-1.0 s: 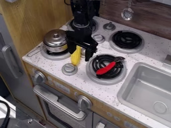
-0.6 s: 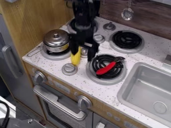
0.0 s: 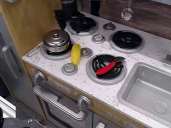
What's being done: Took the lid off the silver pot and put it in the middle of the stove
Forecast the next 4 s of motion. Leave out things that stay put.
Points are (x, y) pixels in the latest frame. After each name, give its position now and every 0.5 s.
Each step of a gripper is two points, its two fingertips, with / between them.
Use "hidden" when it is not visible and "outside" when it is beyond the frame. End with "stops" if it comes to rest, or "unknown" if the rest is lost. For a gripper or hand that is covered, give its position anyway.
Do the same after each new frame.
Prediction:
silver pot lid: (56, 38) (56, 38) (56, 38) (56, 38) (56, 38) (68, 38) (85, 39) (92, 44) (94, 48)
black robot gripper: (62, 30)/(78, 33) (53, 26)/(68, 28) (47, 31)/(62, 33) (50, 36)/(60, 38) (53, 39)/(57, 40) (65, 38)/(69, 40) (82, 39)/(86, 41) (89, 44)/(93, 46) (91, 48)/(96, 50)

